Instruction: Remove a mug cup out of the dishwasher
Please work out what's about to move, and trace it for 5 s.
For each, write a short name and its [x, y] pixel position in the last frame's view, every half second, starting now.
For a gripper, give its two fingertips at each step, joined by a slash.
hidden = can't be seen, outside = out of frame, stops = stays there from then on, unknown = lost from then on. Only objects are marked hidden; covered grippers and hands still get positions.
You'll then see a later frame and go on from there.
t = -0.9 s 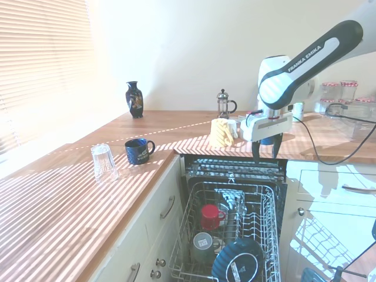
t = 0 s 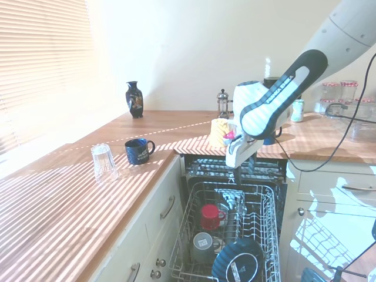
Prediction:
red mug: [211, 217] [211, 217] [211, 217] [211, 217] [211, 217] [211, 217] [211, 218] [211, 218] [211, 218] [210, 215] [207, 207]
gripper: [251, 173]/[240, 183] [232, 187]/[223, 200] [234, 196]/[228, 210] [228, 202]/[224, 218] [222, 209]/[220, 225] [219, 210]/[216, 227] [221, 213]/[219, 229] [219, 214]/[217, 226] [220, 216]/[218, 223] [220, 218]/[220, 218] [215, 209]/[215, 210]

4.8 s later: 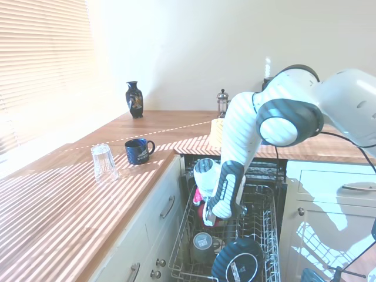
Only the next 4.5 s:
red mug: [209, 214] [203, 196] [197, 179] [195, 159] [212, 140] [225, 133] [231, 133] stops
gripper: [216, 213]/[216, 214] [216, 199]/[216, 200] [207, 184]/[207, 184] [205, 157]/[205, 157] [220, 140]/[220, 140] [237, 134]/[236, 134] [239, 139]/[238, 139] [240, 139]/[240, 139] [240, 138]/[240, 138] [239, 133]/[234, 136]

